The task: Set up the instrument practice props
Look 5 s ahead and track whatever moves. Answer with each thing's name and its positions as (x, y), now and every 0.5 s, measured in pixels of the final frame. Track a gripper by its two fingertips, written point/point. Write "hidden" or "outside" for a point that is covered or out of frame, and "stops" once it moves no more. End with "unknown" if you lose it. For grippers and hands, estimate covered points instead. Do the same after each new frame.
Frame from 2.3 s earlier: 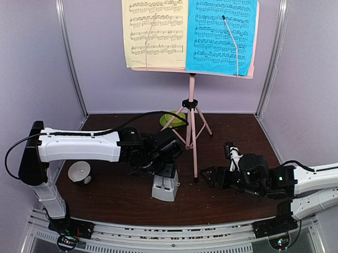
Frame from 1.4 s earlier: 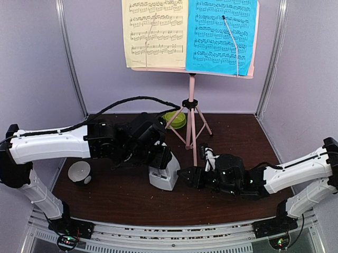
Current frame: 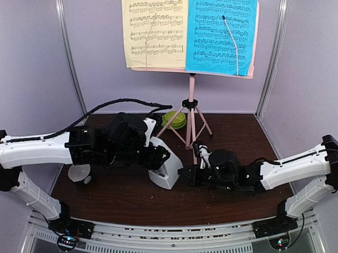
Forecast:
white metronome: (165, 164) (163, 155) (161, 144) (160, 140) (163, 154) (169, 176) (171, 183) stops
clear plastic metronome cover: (157, 161) (154, 153) (150, 145) (148, 143) (154, 154) (163, 173) (166, 179) stops
left gripper: (170, 154)/(157, 148) (167, 146)/(154, 140) (164, 140)/(151, 134) (162, 140)/(149, 134) (167, 152)/(155, 145) (176, 171)/(165, 164) (181, 177)/(170, 169) (182, 174)/(173, 168) (172, 173)/(165, 170) stops
right gripper: (178, 172)/(178, 169) (177, 162)/(178, 159) (176, 152)/(177, 149) (174, 148)/(176, 146) (181, 152)/(183, 150) (194, 158)/(195, 155) (200, 155)/(201, 153) (191, 156)/(192, 153) (180, 158)/(181, 155) (171, 161)/(172, 158) (171, 163)/(172, 160)

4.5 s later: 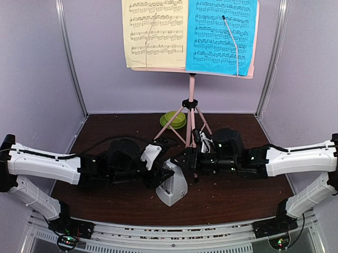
white metronome: (172, 183) (171, 184) (170, 185) (170, 185) (170, 185) (170, 185) (170, 185) (170, 185) (169, 184) (167, 180) (166, 178)
clear plastic metronome cover: (166, 179) (165, 180) (162, 179) (149, 172) (130, 169) (122, 172) (120, 174) stops
left gripper: (174, 172)/(167, 169) (173, 174)/(165, 170) (169, 174)/(162, 169) (155, 167)/(149, 161) (137, 157)/(133, 155) (132, 162)/(127, 160) (133, 163)/(130, 160) (140, 168)/(141, 165) (150, 182)/(151, 179) (152, 185)/(153, 181) (152, 185)/(153, 182)
right gripper: (171, 161)/(172, 158) (171, 163)/(172, 160) (171, 164)/(172, 161) (170, 163)/(171, 160) (166, 161)/(169, 158) (174, 152)/(176, 149) (192, 171)/(193, 168) (193, 193)/(194, 190) (182, 194)/(182, 191) (179, 186)/(179, 182) (179, 176)/(180, 172)

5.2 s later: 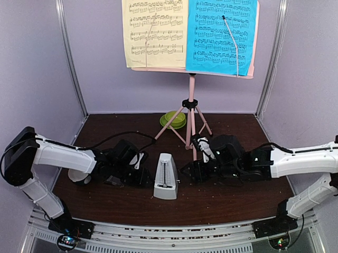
left gripper: (153, 186)/(154, 182) (158, 190)/(158, 185) (158, 190)/(158, 186) (158, 190)/(158, 186) (157, 188)/(158, 184) (155, 183)/(156, 180) (151, 176)/(152, 173) (143, 169)/(143, 166) (126, 158)/(126, 154) (117, 134)/(117, 131) (106, 145)/(106, 142)
right gripper: (180, 172)/(181, 169) (174, 178)/(175, 175) (168, 172)/(169, 169) (169, 168)/(171, 166) (172, 169)/(174, 167) (175, 170)/(176, 168) (182, 174)/(183, 172) (196, 180)/(197, 177) (211, 165)/(213, 165) (235, 145)/(245, 162) (253, 151)/(261, 169)

